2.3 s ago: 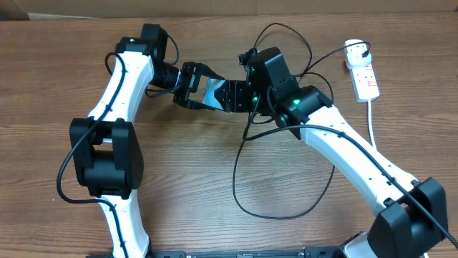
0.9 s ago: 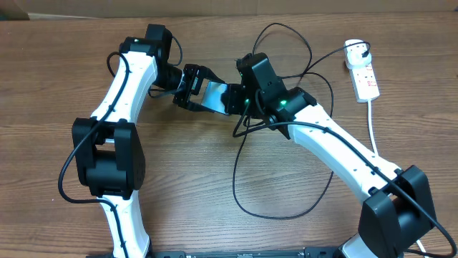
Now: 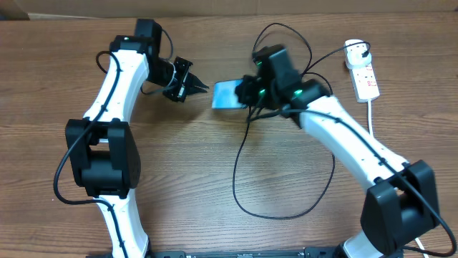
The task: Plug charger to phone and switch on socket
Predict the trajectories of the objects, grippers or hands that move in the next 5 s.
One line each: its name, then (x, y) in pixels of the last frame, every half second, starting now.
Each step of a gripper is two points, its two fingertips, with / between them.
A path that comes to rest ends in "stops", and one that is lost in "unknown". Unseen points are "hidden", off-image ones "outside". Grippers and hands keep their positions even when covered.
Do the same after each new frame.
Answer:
blue-screen smartphone: (235, 94) (246, 57) (245, 37) (233, 42) (231, 44) (231, 43) (246, 35) (260, 28) (271, 22) stops
robot's left gripper: (205, 88)/(205, 87) (210, 68)/(217, 47) (227, 66)/(232, 48) (228, 54)/(233, 35) (230, 37)/(233, 19) (230, 32)/(233, 14) (234, 35)/(237, 15) (250, 40)/(254, 22) (268, 27)/(275, 11) (274, 24)/(280, 8) (271, 16)/(274, 8)
robot's right gripper: (242, 89)/(242, 89) (265, 54)/(265, 54) (260, 34)/(260, 34) (243, 47)/(243, 47) (244, 47)/(244, 47) (246, 45)/(246, 45) (275, 29)/(275, 29) (275, 29)/(275, 29) (280, 26)/(280, 26) stops

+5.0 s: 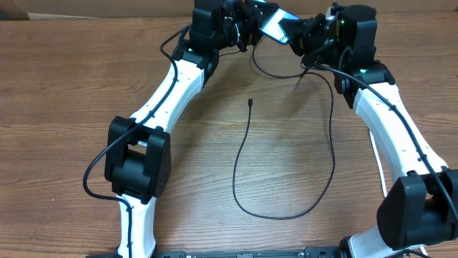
blue-screen smartphone: (273, 21) (272, 19) (264, 19) (235, 21) (206, 30) (196, 50) (188, 77) (188, 88) stops
robot's left gripper: (271, 16)/(274, 8) (273, 9)/(273, 7) (268, 7)/(268, 7) (237, 12)/(238, 12) (210, 25)/(210, 24) (210, 41)/(210, 41) (197, 72)/(197, 72) (198, 81)/(198, 80) stops
robot's right gripper: (281, 28)/(281, 28) (281, 27)/(281, 28) (272, 30)/(274, 38) (281, 29)/(287, 44) (283, 75)/(296, 85) (271, 92)/(290, 95) (263, 95)/(279, 96) (249, 105)/(263, 105) (249, 99)/(259, 99) (249, 100)/(257, 100) (249, 103)/(257, 104)

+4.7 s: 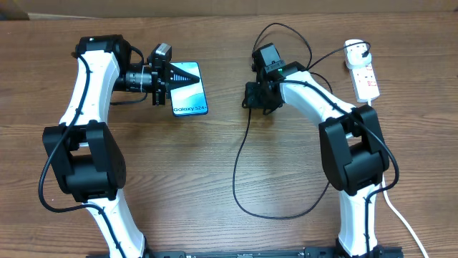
blue-screen smartphone: (188, 89) (188, 89) (188, 89) (188, 89) (188, 89) (188, 89) (188, 88) (187, 83) (187, 77) (186, 67) (189, 66)
black charger cable plug: hidden hidden hidden hidden hidden hidden (246, 97) (242, 103) (234, 111) (218, 115) (210, 113)
robot's left gripper: (198, 81)/(198, 81) (198, 81)/(198, 81) (198, 81)/(198, 81) (198, 81)/(198, 81) (198, 81)/(198, 81) (198, 81)/(198, 81) (198, 81)/(198, 80) (198, 76)/(198, 76) (197, 68)/(197, 68) (197, 56)/(197, 56) (200, 56)/(200, 56)
robot's right gripper: (249, 102)/(257, 103) (249, 104)/(257, 104) (250, 104)/(256, 104) (250, 106)/(255, 106) (250, 106)/(255, 106) (248, 108)/(248, 108) (246, 98)/(246, 98) (242, 102)/(242, 102) (237, 118)/(237, 118) (220, 124)/(220, 124) (212, 118)/(212, 118)

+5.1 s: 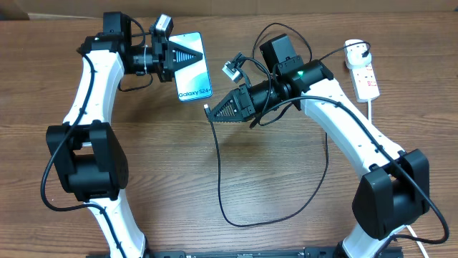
black charger cable plug: (208, 112) (206, 108) (204, 107) (202, 107) (200, 106) stops
robot's right gripper: (212, 118)/(212, 118) (210, 114)/(210, 114) (205, 116)/(205, 116) (204, 113)/(204, 113) (204, 113)/(204, 113) (203, 111)/(203, 111) stops

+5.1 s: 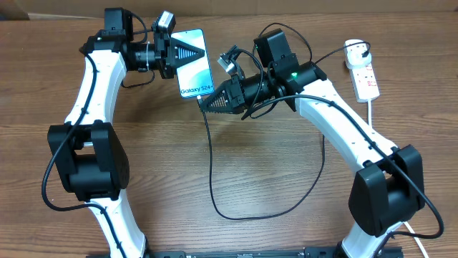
blue-screen smartphone: (192, 63) (193, 64) (193, 64) (191, 63) (195, 66) (196, 75) (202, 91) (204, 99) stops
black charger cable plug: (200, 102) (200, 102) (199, 101) (198, 100) (201, 103) (202, 109) (205, 124) (207, 129) stops
robot's left gripper: (204, 54)/(204, 54) (205, 54)/(205, 54) (205, 54)/(205, 54) (204, 54)/(204, 54) (206, 55)/(206, 54) (204, 70)/(204, 70) (209, 89)/(209, 89) (211, 95)/(211, 95) stops
robot's right gripper: (204, 107)/(204, 107) (204, 106)/(204, 106) (202, 104)/(202, 104) (201, 102)/(202, 103) (221, 88)/(224, 91) (262, 85)/(269, 91) (277, 82)/(291, 86) stops

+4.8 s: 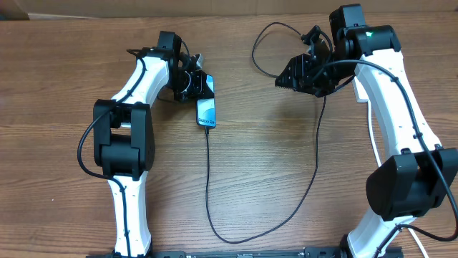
blue-screen smartphone: (205, 101) (205, 102) (205, 104) (210, 106) stops
robot's left gripper: (211, 96)/(211, 96) (208, 97)/(211, 96) (203, 100)/(210, 98) (202, 101)/(212, 98) (200, 103)/(211, 100) (179, 91)/(195, 87) (139, 32)/(175, 23) (132, 30)/(169, 21) stops
robot's right gripper: (278, 84)/(293, 88) (279, 85)/(294, 89) (280, 86)/(295, 90) (280, 86)/(295, 91) (280, 87)/(295, 91) (280, 84)/(296, 88) (334, 47)/(356, 57) (388, 43)/(416, 65) (388, 54)/(413, 77) (381, 63)/(405, 84) (376, 64)/(399, 86)

